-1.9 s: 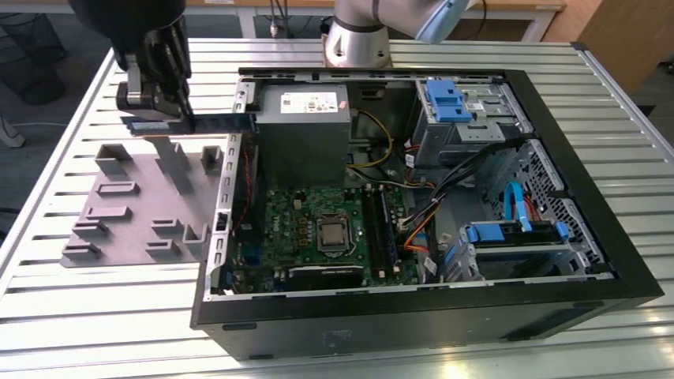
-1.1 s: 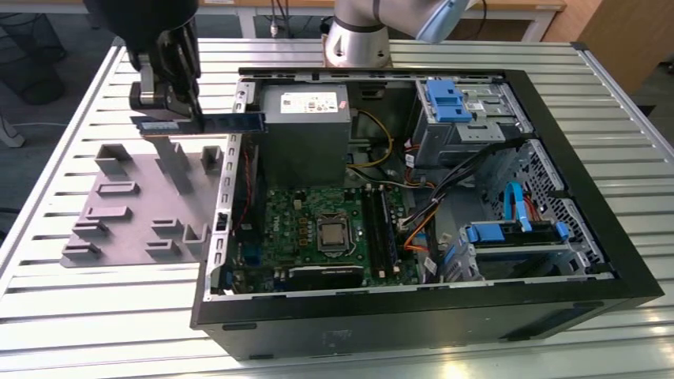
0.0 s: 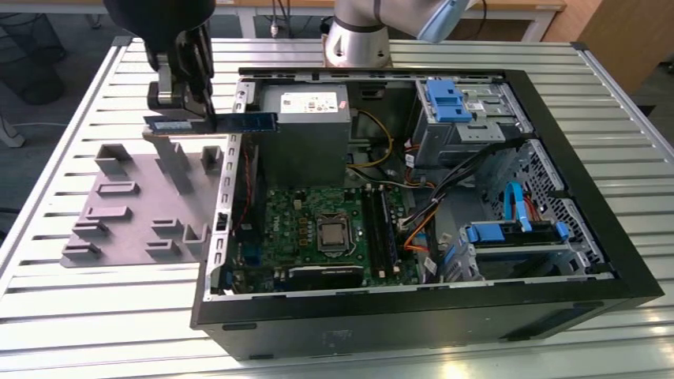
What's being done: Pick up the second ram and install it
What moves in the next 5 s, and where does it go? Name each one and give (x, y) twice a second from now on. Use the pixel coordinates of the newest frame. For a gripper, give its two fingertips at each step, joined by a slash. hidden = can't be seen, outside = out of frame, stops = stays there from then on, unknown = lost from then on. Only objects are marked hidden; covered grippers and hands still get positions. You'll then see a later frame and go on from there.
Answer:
blue RAM stick: (212, 123) (218, 123) (227, 123) (239, 123) (260, 123) (281, 122) (296, 122) (312, 122) (327, 122) (342, 121) (355, 121)
gripper: (206, 129)/(205, 132) (212, 129)/(211, 132) (218, 129)/(218, 132) (231, 129)/(231, 132) (252, 128)/(252, 131) (272, 128)/(272, 131) (288, 128)/(288, 130) (304, 127)/(304, 130) (317, 127)/(317, 130) (329, 127)/(330, 130) (347, 126)/(347, 129)

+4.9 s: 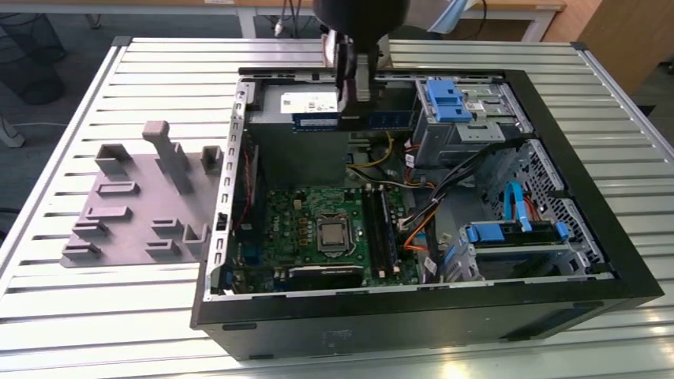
blue RAM stick: (354, 121) (362, 121) (370, 121) (378, 121) stops
gripper: (343, 126)/(343, 129) (363, 126)/(364, 129) (368, 126)/(369, 129) stops

